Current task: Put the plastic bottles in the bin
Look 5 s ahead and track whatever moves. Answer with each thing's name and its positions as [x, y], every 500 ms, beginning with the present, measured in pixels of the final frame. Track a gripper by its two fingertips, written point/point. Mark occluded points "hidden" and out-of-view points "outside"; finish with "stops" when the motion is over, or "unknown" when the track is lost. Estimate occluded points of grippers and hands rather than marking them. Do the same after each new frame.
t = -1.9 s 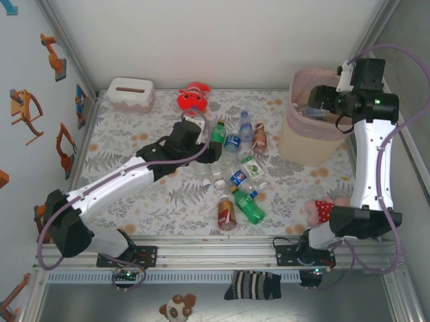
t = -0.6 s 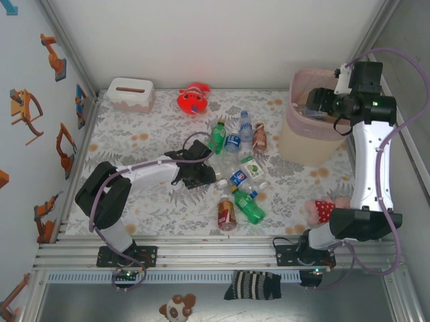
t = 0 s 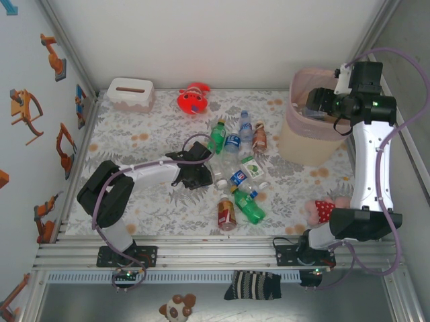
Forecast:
clear unlabelled bottle: [200, 167] [200, 149] [211, 132] [229, 125] [237, 125] [238, 125] [239, 125] [252, 111] [294, 86] [327, 91] [332, 106]
robot's left gripper: [202, 184]/[209, 182] [198, 171]/[204, 171] [203, 148]/[209, 150] [229, 146]/[231, 152] [238, 153]/[237, 161] [238, 152]/[237, 160] [239, 151]/[238, 159] [234, 142]/[235, 159] [232, 141]/[234, 158] [228, 142]/[231, 159] [227, 142]/[230, 159]
robot's right gripper: [311, 100]/[333, 106] [310, 98]/[331, 103] [292, 89]/[307, 89] [258, 97]/[265, 84] [248, 112]/[246, 91] [239, 127]/[234, 107] [237, 125]/[234, 111] [240, 116]/[241, 102] [289, 72]/[301, 67] [329, 77]/[343, 80] [325, 102]/[339, 104]

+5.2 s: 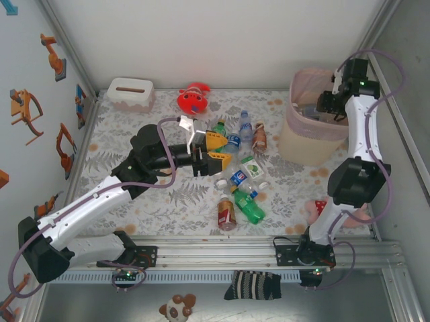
clear bottle with white label: [216, 168] [216, 168] [216, 168] [216, 168] [216, 168] [216, 168] [214, 170] [210, 172] hidden hidden [214, 143]
robot's left gripper: [227, 143]/[230, 159] [227, 143]/[230, 159] [224, 143]/[230, 158] [217, 134]/[228, 142] [204, 141]/[218, 143] [205, 157]/[219, 155] [206, 166]/[220, 164] [206, 179]/[220, 178] [206, 186]/[219, 186] [206, 190]/[217, 190] [210, 172]/[220, 173]
robot's right gripper: [322, 107]/[335, 109] [314, 117]/[330, 120] [318, 107]/[339, 111] [323, 98]/[346, 102] [323, 101]/[346, 106] [322, 101]/[344, 106] [321, 102]/[343, 107] [321, 102]/[344, 106] [320, 102]/[343, 106] [320, 102]/[343, 106] [317, 98]/[339, 103]

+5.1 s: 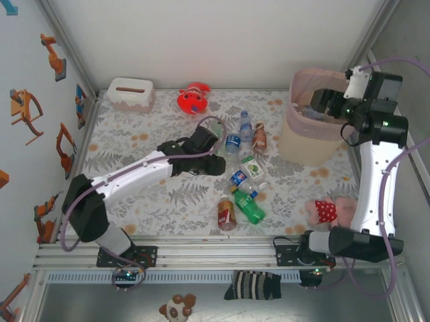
clear bottle with white label: [214, 143] [230, 136] [235, 134] [239, 132] [248, 119] [293, 90] [329, 79] [323, 89] [316, 97] [315, 100] [316, 101]
robot's left gripper: [212, 166]/[222, 167] [227, 151]/[235, 156] [237, 144]/[243, 150] [236, 143]/[243, 149] [232, 138]/[243, 147] [226, 139]/[238, 149] [225, 140]/[236, 150] [224, 141]/[235, 150] [222, 140]/[234, 149] [217, 140]/[230, 149] [208, 130]/[223, 136]
robot's right gripper: [314, 97]/[336, 102] [268, 98]/[287, 98] [235, 108]/[255, 104] [228, 109]/[245, 107] [234, 100]/[251, 98] [297, 62]/[313, 68] [351, 58]/[358, 75] [341, 79]/[341, 96] [329, 88]/[327, 106] [338, 83]/[336, 109] [336, 67]/[345, 90]

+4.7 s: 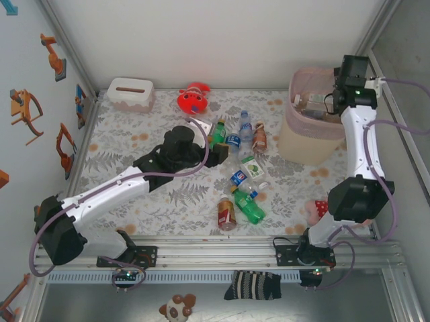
green bottle with yellow cap: [217, 137] [217, 137] [217, 137] [217, 137] [216, 137] [216, 136] [213, 133] [214, 128] [225, 116] [235, 108] [240, 106]
robot's left gripper: [213, 139]/[227, 147] [204, 130]/[219, 134] [207, 134]/[221, 137] [210, 140]/[224, 143] [209, 145]/[223, 148] [209, 148]/[222, 151] [208, 150]/[219, 153] [205, 141]/[216, 144] [218, 126]/[227, 132] [234, 123]/[239, 134] [241, 123]/[243, 136]
robot's right gripper: [344, 75]/[344, 102] [332, 68]/[344, 88] [330, 76]/[345, 96] [330, 77]/[345, 96] [328, 79]/[343, 98] [328, 78]/[342, 98] [324, 79]/[339, 98] [297, 79]/[308, 89] [274, 78]/[283, 79] [247, 95]/[252, 87] [240, 112]/[243, 95]

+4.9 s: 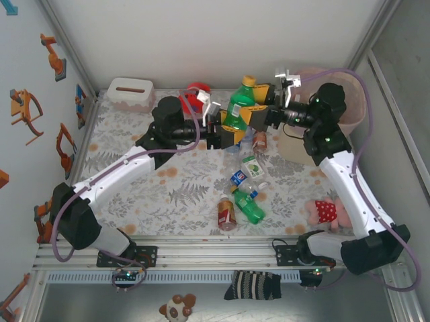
green bottle with yellow cap: [240, 107] [240, 105] [242, 100] [260, 85] [301, 69] [323, 76] [321, 86] [317, 93] stops
robot's left gripper: [241, 123]/[242, 135] [242, 122]/[243, 136] [242, 121]/[243, 135] [230, 122]/[233, 139] [226, 127]/[231, 144] [227, 127]/[231, 143] [230, 130]/[234, 146] [232, 131]/[236, 147] [231, 131]/[236, 146] [231, 132]/[238, 143] [224, 131]/[236, 137]
robot's right gripper: [240, 110]/[244, 94] [238, 111]/[241, 97] [238, 109]/[240, 97] [246, 85]/[253, 76] [300, 60]/[311, 63] [324, 68]/[329, 80] [325, 81]/[325, 95] [321, 82]/[319, 103] [327, 80]/[326, 103] [331, 76]/[334, 98] [333, 69]/[344, 88]

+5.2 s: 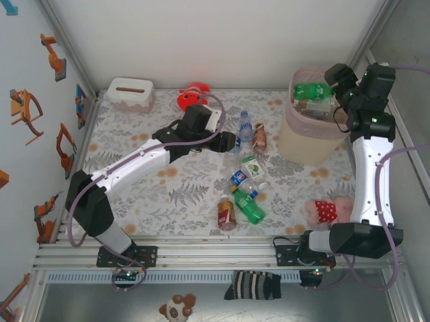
blue-label bottle with white cap: [232, 147] [232, 147] [232, 147] [232, 145] [232, 144] [229, 142] [225, 130] [235, 110] [243, 107] stops
small reddish-brown bottle: [259, 138] [259, 138] [259, 138] [263, 138] [270, 138] stops
robot's left gripper: [220, 136]/[234, 141] [221, 150]/[236, 152] [221, 153]/[238, 156] [218, 153]/[234, 155] [220, 156]/[234, 157] [220, 155]/[232, 156] [215, 145]/[227, 147] [228, 125]/[237, 130] [239, 120]/[243, 132] stops
robot's right gripper: [332, 72]/[344, 90] [330, 78]/[343, 96] [330, 80]/[343, 98] [330, 80]/[343, 97] [330, 80]/[343, 97] [330, 80]/[343, 98] [315, 79]/[327, 91] [299, 69]/[305, 68] [261, 90]/[265, 76] [242, 110]/[246, 92] [240, 107]/[244, 92]

